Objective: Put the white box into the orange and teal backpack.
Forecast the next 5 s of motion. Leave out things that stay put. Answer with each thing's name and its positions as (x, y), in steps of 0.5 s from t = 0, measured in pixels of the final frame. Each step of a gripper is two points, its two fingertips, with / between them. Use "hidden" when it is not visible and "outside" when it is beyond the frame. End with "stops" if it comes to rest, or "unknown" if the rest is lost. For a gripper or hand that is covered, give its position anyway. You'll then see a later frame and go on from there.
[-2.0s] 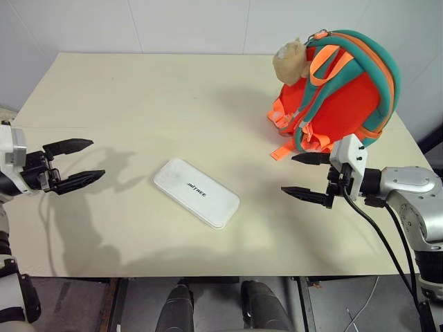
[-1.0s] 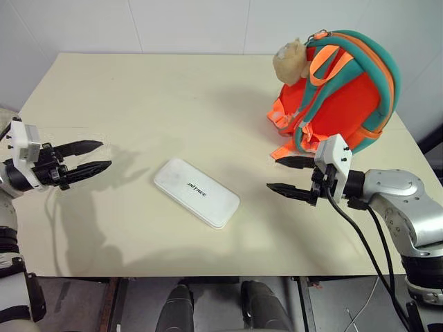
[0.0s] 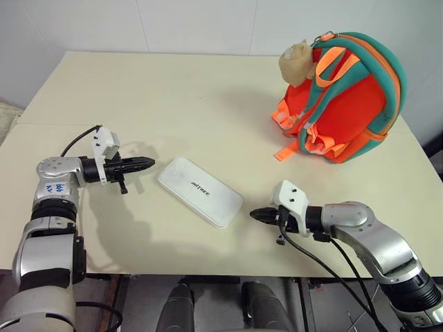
white box: (199, 193) (199, 193) (201, 196) (204, 199) (206, 201) (209, 203) stops
left gripper: (154, 160)/(155, 163) (165, 167)/(165, 169) (163, 179)/(163, 183) (160, 192)/(160, 196) (160, 198)/(160, 201) (158, 203)/(158, 206) (150, 200)/(153, 205) (138, 174)/(150, 186) (142, 186)/(152, 191) (152, 197)/(160, 198) (166, 197)/(175, 196)
right gripper: (250, 212)/(250, 214) (244, 215)/(244, 217) (246, 208)/(246, 210) (248, 201)/(248, 203) (254, 200)/(254, 202) (258, 200)/(258, 202) (265, 192)/(263, 200) (271, 174)/(264, 204) (270, 173)/(263, 202) (267, 172)/(260, 202) (263, 176)/(257, 205)

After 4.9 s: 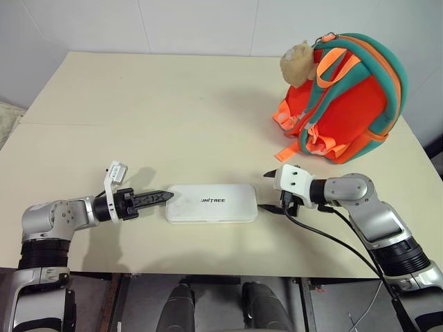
white box: (211, 203) (214, 205) (214, 205) (212, 203) (210, 199) (207, 200) (204, 201) (204, 198) (206, 194) (209, 177) (206, 156)
left gripper: (165, 196)/(174, 194) (167, 201)/(176, 201) (167, 210)/(176, 210) (173, 206)/(183, 205) (170, 199)/(179, 198) (170, 204)/(179, 203) (170, 209)/(179, 208) (170, 200)/(178, 199) (169, 191)/(177, 189) (170, 177)/(178, 174) (165, 163)/(172, 160)
right gripper: (263, 176)/(257, 205) (262, 176)/(258, 206) (261, 177)/(258, 207) (259, 178)/(255, 207) (258, 178)/(253, 207) (254, 177)/(251, 207) (251, 176)/(248, 207) (250, 177)/(247, 209) (252, 177)/(249, 209) (272, 157)/(260, 187) (310, 139)/(285, 163)

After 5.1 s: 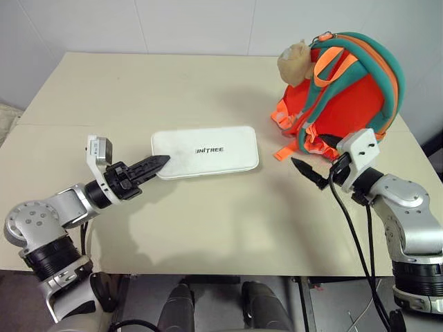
white box: (206, 152) (209, 154) (206, 160) (200, 158) (156, 145) (133, 140) (133, 135) (135, 131) (125, 120) (120, 123) (134, 133)
orange and teal backpack: (342, 98) (342, 98) (343, 96) (340, 94) (331, 96) (303, 116) (280, 149) (274, 168) (270, 162) (268, 159) (266, 156)
beige plush zipper charm: (295, 64) (295, 64) (298, 62) (294, 61) (278, 75) (246, 106) (226, 153) (222, 186) (215, 181) (215, 178) (216, 176)
left gripper: (164, 160)/(170, 157) (167, 166)/(174, 163) (165, 172)/(171, 168) (161, 170)/(167, 167) (121, 156)/(125, 154) (101, 149)/(103, 146) (99, 144)/(102, 141) (98, 139)/(101, 136) (80, 129)/(84, 128) (65, 129)/(72, 136) (71, 132)/(85, 149)
right gripper: (318, 136)/(291, 158) (325, 108)/(296, 119) (313, 92)/(289, 94) (298, 88)/(293, 91) (279, 98)/(276, 100) (257, 123)/(255, 127) (253, 175)/(252, 178) (256, 217)/(255, 220) (240, 205)/(239, 207) (239, 197)/(238, 200) (239, 193)/(239, 195)

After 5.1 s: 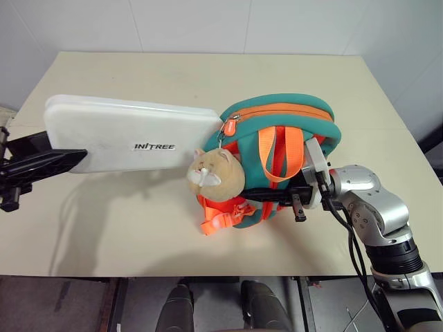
white box: (136, 135) (177, 154) (228, 161) hidden hidden hidden hidden hidden hidden hidden hidden
orange and teal backpack: (265, 156) (264, 154) (262, 153) (261, 152) (261, 151) (262, 151) (262, 151) (261, 151) (250, 151) (232, 149) (235, 147)
beige plush zipper charm: (216, 175) (218, 183) (209, 172) (208, 166) (208, 165) (207, 165) (214, 164) (218, 166) (200, 165) (172, 156) (179, 151)
left gripper: (73, 133)/(88, 152) (127, 140)/(140, 162) (192, 143)/(196, 163) (197, 139)/(202, 162) (182, 131)/(188, 160) (168, 122)/(186, 156) (188, 136)/(209, 166) (205, 141)/(227, 172) (190, 146)/(202, 165) (164, 137)/(172, 152) (170, 133)/(178, 147)
right gripper: (239, 192)/(239, 194) (239, 192)/(239, 194) (234, 190)/(234, 192) (232, 188)/(232, 191) (231, 187)/(231, 189) (229, 187)/(229, 189) (228, 186)/(228, 188) (227, 184)/(227, 187) (225, 186)/(225, 189) (223, 185)/(222, 189) (220, 182)/(220, 186)

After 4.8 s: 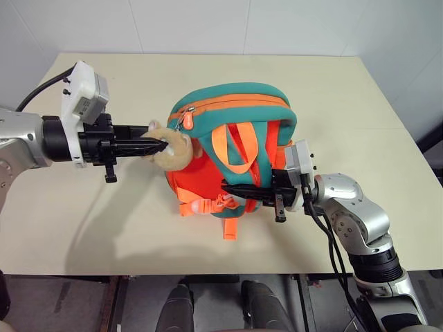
orange and teal backpack: (230, 147) (242, 147) (240, 147) (241, 148) (243, 147) (240, 148) (241, 148) (241, 149) (240, 149) (235, 151) (226, 151)
beige plush zipper charm: (171, 148) (192, 156) (190, 156) (195, 163) (196, 159) (193, 162) (194, 164) (193, 164) (186, 163) (154, 160) (129, 163)
left gripper: (161, 129)/(169, 144) (183, 138)/(192, 151) (182, 137)/(191, 153) (185, 139)/(198, 170) (188, 131)/(207, 164) (179, 130)/(203, 157) (183, 145)/(211, 174) (185, 152)/(212, 179) (177, 154)/(198, 175) (146, 151)/(162, 170) (123, 154)/(135, 172)
right gripper: (221, 183)/(221, 187) (219, 179)/(218, 183) (218, 179)/(217, 181) (217, 179)/(217, 182) (216, 179)/(216, 182) (216, 180)/(215, 183) stops

